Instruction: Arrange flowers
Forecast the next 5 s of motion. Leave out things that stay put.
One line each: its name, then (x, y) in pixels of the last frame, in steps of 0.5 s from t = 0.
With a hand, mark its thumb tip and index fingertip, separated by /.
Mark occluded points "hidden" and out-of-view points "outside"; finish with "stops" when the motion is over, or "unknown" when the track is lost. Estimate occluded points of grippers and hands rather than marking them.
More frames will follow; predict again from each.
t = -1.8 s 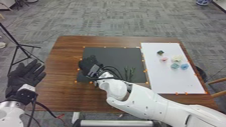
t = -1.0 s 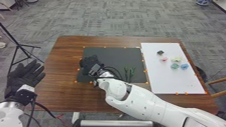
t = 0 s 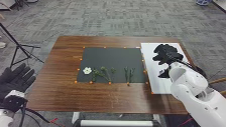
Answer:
left hand: (8, 68)/(25, 64) (5, 66)/(22, 63) (6, 67)/(23, 63) (7, 68)/(24, 63) (8, 68)/(25, 64) (8, 69)/(25, 65) (7, 70)/(24, 65) (11, 69)/(27, 65) (17, 68)/(33, 64) (23, 66)/(38, 63) (29, 64)/(43, 61)
right hand: (153, 59)/(154, 52) (164, 72)/(166, 65) (169, 70)/(171, 63) (173, 70)/(174, 64) (174, 71)/(175, 66) (173, 71)/(173, 67) (157, 65)/(156, 62) (133, 63)/(132, 59) (111, 64)/(109, 61) (93, 64)/(90, 61) (91, 62)/(88, 60)

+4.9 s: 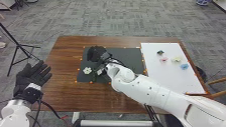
left hand: (29, 64)/(43, 61) (30, 64)/(44, 61) (32, 64)/(46, 61) (31, 63)/(45, 61) (30, 63)/(44, 60) (29, 63)/(43, 60) (27, 63)/(42, 60) (25, 64)/(40, 60) (17, 65)/(33, 61) (13, 66)/(29, 62) (13, 69)/(29, 65)
right hand: (91, 61)/(88, 59) (91, 65)/(87, 62) (93, 66)/(89, 62) (93, 66)/(90, 61) (92, 67)/(89, 59) (92, 67)/(89, 59) (90, 66)/(88, 58) (95, 62)/(95, 53) (128, 54)/(129, 46) (156, 53)/(159, 46) (169, 60)/(174, 53)

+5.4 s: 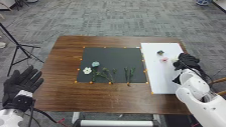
blue flower head: hidden hidden hidden (178, 67) (167, 59) (127, 52) (101, 57) (99, 65) (99, 68) stops
left hand: (17, 71)/(32, 66) (17, 71)/(32, 66) (16, 71)/(31, 66) (16, 71)/(31, 67) (14, 72)/(30, 68) (15, 72)/(30, 68) (20, 67)/(35, 63) (20, 66)/(35, 63) (19, 68)/(33, 64) (16, 69)/(31, 65) (12, 70)/(28, 67)
right hand: (173, 65)/(178, 58) (182, 68)/(186, 62) (181, 68)/(183, 64) (180, 69)/(181, 65) (169, 61)/(170, 57) (130, 53)/(130, 48) (104, 58)/(101, 53) (101, 63)/(98, 59) (101, 65)/(97, 59) (120, 56)/(118, 48) (150, 53)/(150, 45)

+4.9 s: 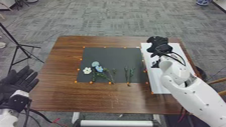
left hand: (13, 70)/(28, 66) (11, 72)/(26, 68) (11, 72)/(26, 68) (12, 72)/(27, 68) (13, 72)/(28, 68) (13, 72)/(29, 67) (14, 71)/(30, 67) (17, 72)/(30, 67) (18, 72)/(30, 67) (15, 72)/(29, 68) (15, 72)/(29, 68)
right hand: (147, 50)/(147, 41) (159, 65)/(160, 58) (160, 63)/(159, 60) (142, 62)/(141, 59) (124, 61)/(122, 58) (113, 63)/(109, 59) (112, 67)/(108, 62) (114, 66)/(110, 61) (110, 67)/(107, 60) (117, 65)/(114, 58) (144, 57)/(144, 51)

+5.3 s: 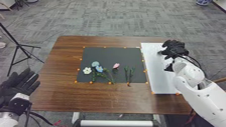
cream ruffled flower head: hidden hidden hidden hidden (158, 51) (135, 54) (130, 62) (130, 66) stops
right hand: (161, 53)/(163, 46) (166, 59)/(169, 51) (175, 60)/(176, 57) (168, 55)/(167, 51) (158, 52)/(155, 48) (135, 55)/(132, 51) (130, 62)/(126, 58) (130, 66)/(126, 62) (129, 66)/(125, 62) (129, 66)/(125, 60) (129, 64)/(127, 58)

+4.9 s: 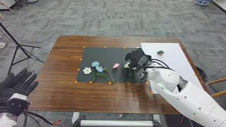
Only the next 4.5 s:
dark green flower head: (160, 53) (160, 53) hidden hidden hidden (159, 55) (153, 58) (146, 64) (139, 71) (133, 75)
right hand: (129, 66)/(126, 59) (132, 60)/(130, 52) (146, 55)/(144, 45) (155, 58)/(155, 49) (158, 57)/(158, 51) (158, 56)/(159, 52) (155, 60)/(153, 56) (149, 66)/(147, 61) (142, 72)/(142, 66) (137, 77)/(137, 69)

